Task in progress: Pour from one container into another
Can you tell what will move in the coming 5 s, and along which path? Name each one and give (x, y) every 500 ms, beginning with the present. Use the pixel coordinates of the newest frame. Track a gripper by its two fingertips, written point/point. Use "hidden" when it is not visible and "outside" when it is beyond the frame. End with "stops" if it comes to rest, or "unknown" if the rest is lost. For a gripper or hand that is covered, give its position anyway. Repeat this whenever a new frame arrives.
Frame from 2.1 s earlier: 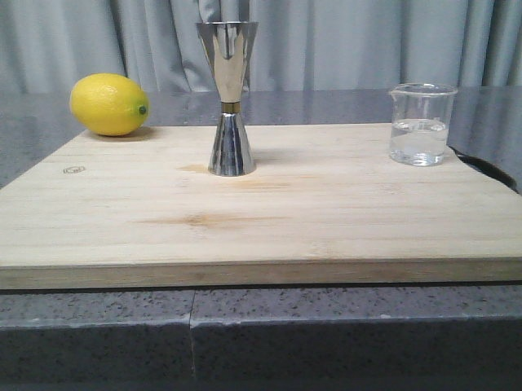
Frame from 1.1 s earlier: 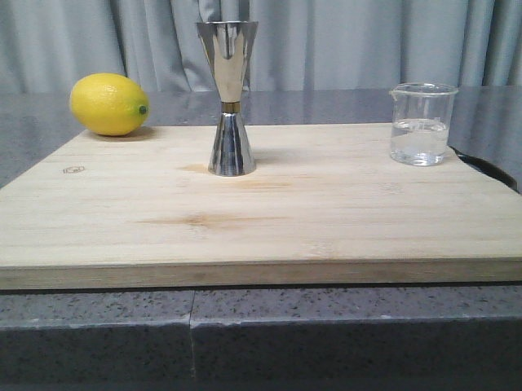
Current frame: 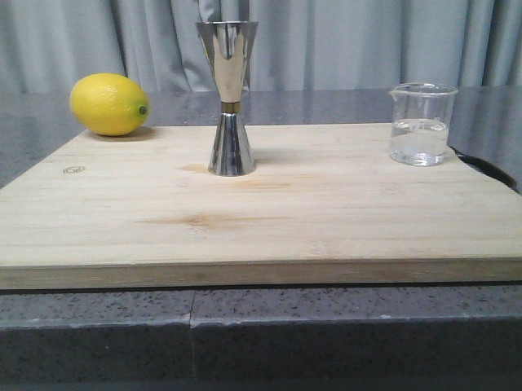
robot's left gripper: outside outside outside outside outside outside (74, 58)/(84, 55) (165, 95)/(173, 96) (240, 106)/(251, 113) (266, 92)/(276, 98) (268, 95)/(274, 98)

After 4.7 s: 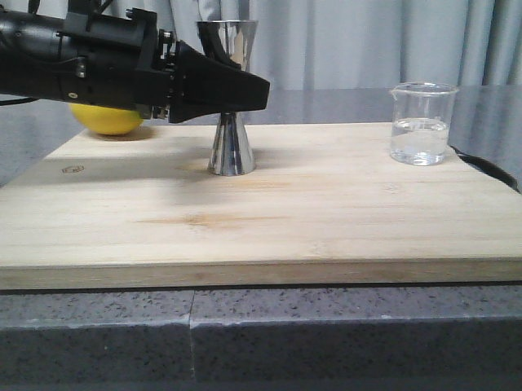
steel double-cone jigger: (229, 99) (229, 99) (234, 65) (236, 52) stops
small clear glass beaker: (421, 124) (421, 124) (421, 124) (421, 124) (421, 124) (421, 124) (421, 124) (421, 124) (416, 124) (412, 101) (404, 23)
robot's left gripper: (268, 93)/(274, 97) (268, 94)/(274, 97) (272, 60)/(278, 61) (274, 46)/(280, 46) stops
robot's right gripper: outside outside outside outside outside outside (410, 91)/(476, 83) (366, 115)/(426, 104) (369, 122)/(411, 111) (379, 100)/(417, 90) (374, 21)/(411, 11)

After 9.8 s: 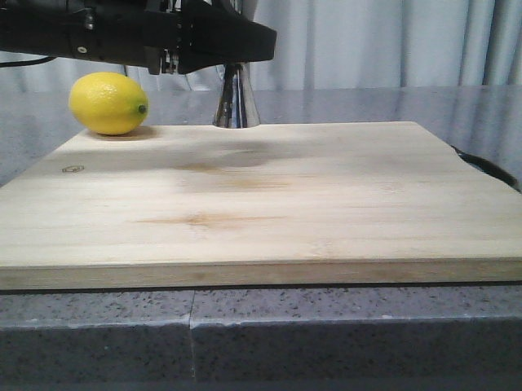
small clear glass beaker: hidden hidden hidden hidden (461, 22) (441, 50) (407, 97) (394, 109) stops
robot's right gripper: outside outside outside outside outside (420, 48)/(460, 47) (372, 94)/(407, 87) (363, 107)/(396, 98) (355, 119)/(407, 106) (411, 114)/(476, 98) outside

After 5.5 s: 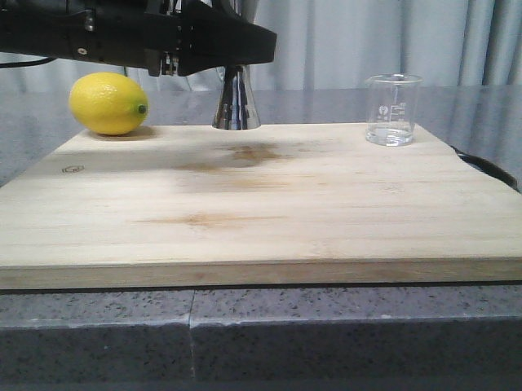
steel double-cone jigger: (236, 53) (237, 60) (237, 89) (236, 95) stops
robot's left gripper: (274, 48)/(280, 48) (275, 59)/(281, 60) (276, 87)/(281, 89) (277, 109)/(281, 111) (274, 113)/(284, 118) (213, 89)/(225, 98) outside outside stops

